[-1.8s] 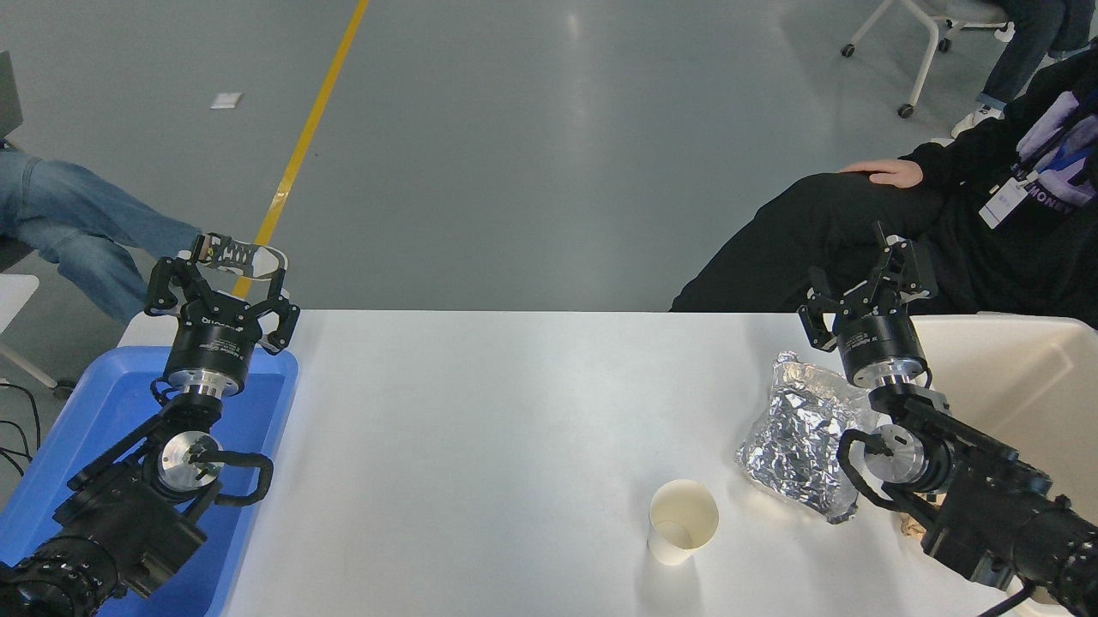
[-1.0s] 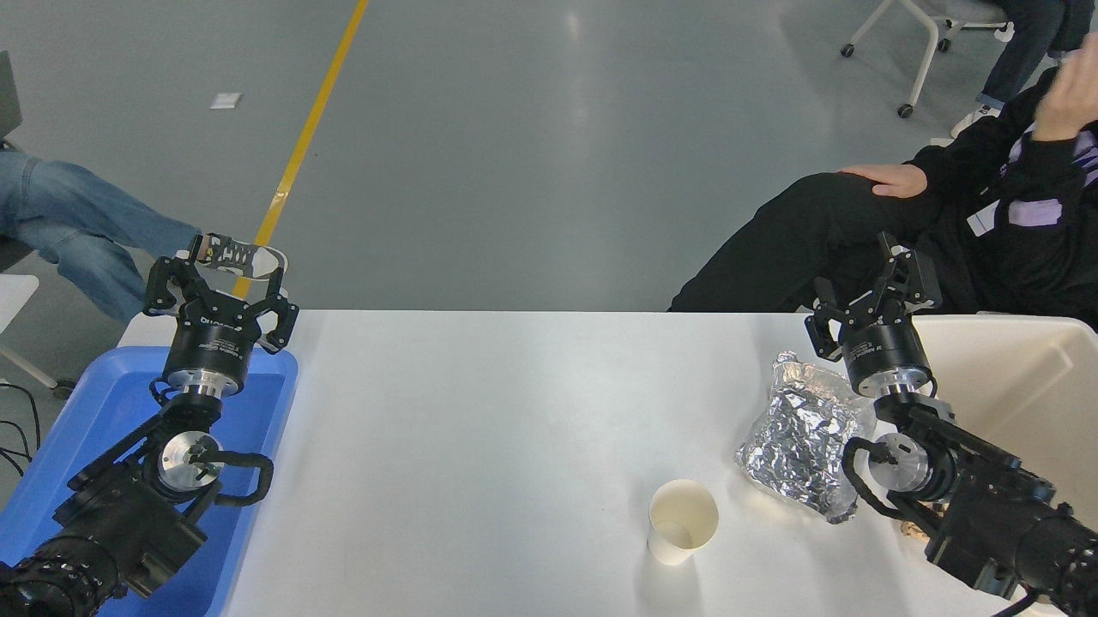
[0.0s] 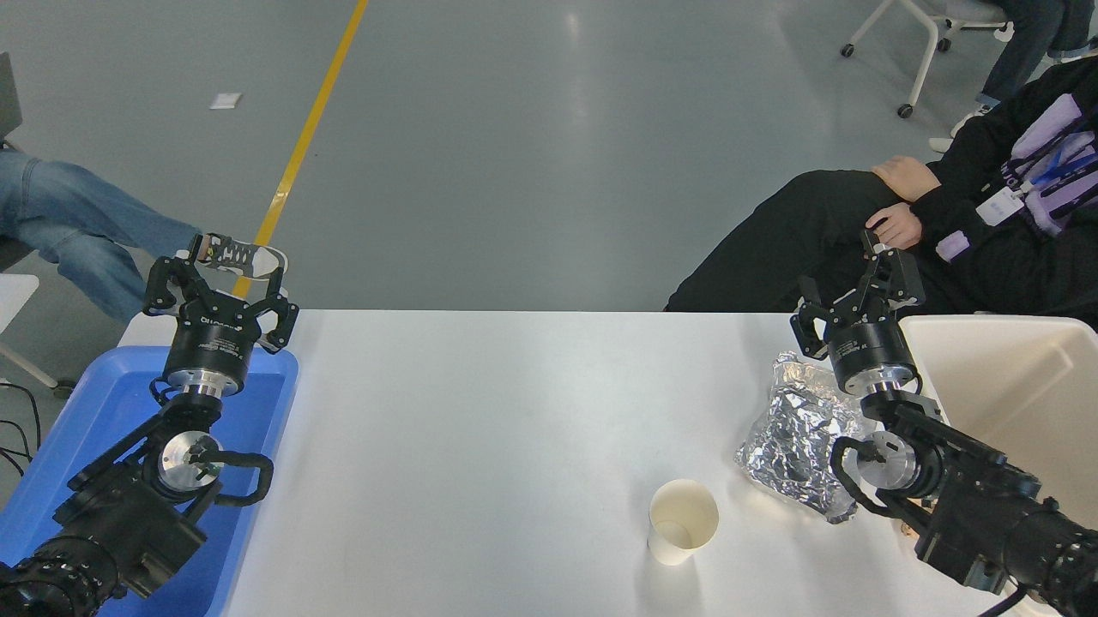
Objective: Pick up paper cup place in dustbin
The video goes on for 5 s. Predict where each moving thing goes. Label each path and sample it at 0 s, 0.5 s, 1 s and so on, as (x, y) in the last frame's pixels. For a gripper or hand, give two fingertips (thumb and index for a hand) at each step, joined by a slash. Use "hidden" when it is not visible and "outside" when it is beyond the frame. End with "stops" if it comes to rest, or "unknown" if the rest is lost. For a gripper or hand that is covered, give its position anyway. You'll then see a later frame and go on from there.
human hand on the left: (885, 163)/(870, 168) (890, 163)/(875, 170) (894, 164)/(879, 171) (896, 165)/(882, 171) (896, 165)/(882, 171) outside outside (896, 164)/(882, 171) (897, 163)/(882, 171) (965, 122)/(960, 120) (1067, 60)/(1077, 43)
robot's right gripper: (860, 236)/(804, 279) (791, 253)/(781, 308) (762, 290)/(791, 338) (760, 336)/(831, 354) (789, 297)/(882, 301) (792, 265)/(890, 273) (758, 333)/(849, 343) (709, 455)/(785, 468) (696, 491)/(765, 503) (681, 510)/(742, 521) (701, 526)/(701, 526)

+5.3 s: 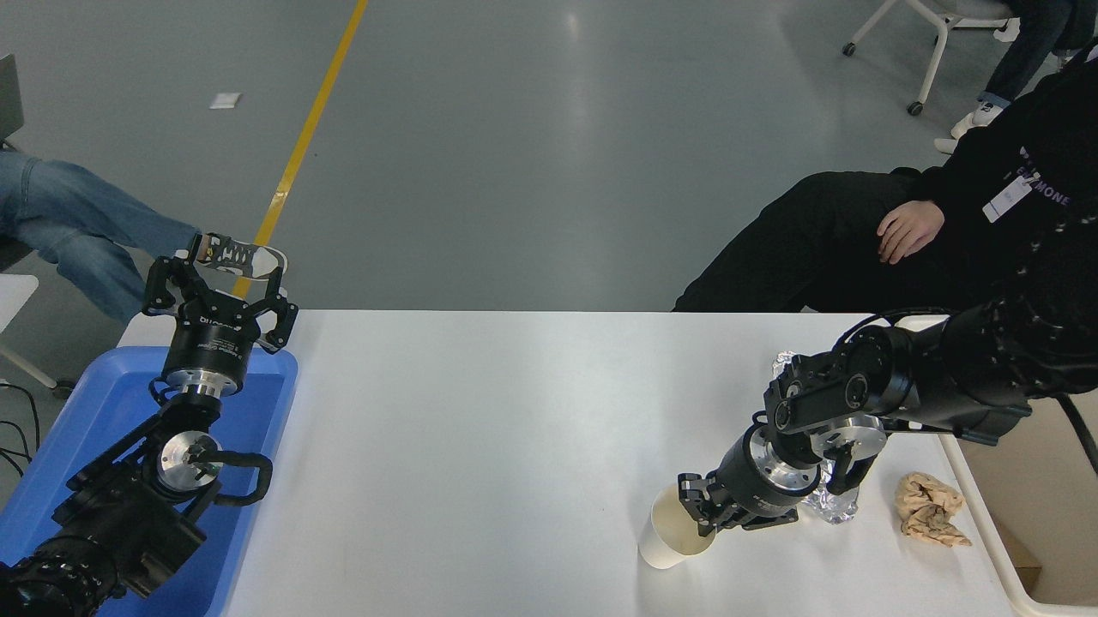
white paper cup: (678, 524) (691, 502) (718, 405) (731, 300) (809, 257) (1019, 274) hidden hidden (1089, 430) (1072, 463) (1029, 530)
robot's right gripper: (706, 534)/(706, 534) (721, 513)/(721, 513) (756, 408)/(756, 408) (768, 298)/(768, 298) (853, 255)/(853, 255) (1083, 269)/(1083, 269) outside outside outside (1096, 455)/outside outside

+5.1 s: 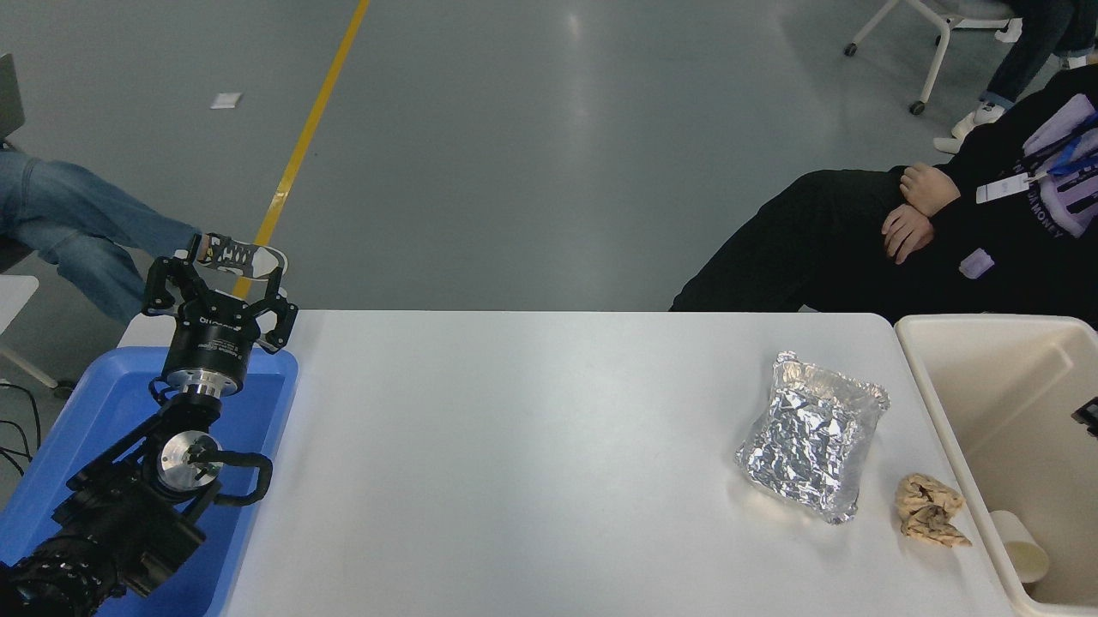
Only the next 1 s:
robot's right gripper: (1094, 427)/outside (1040, 376)/outside (943, 294)/(1033, 329)

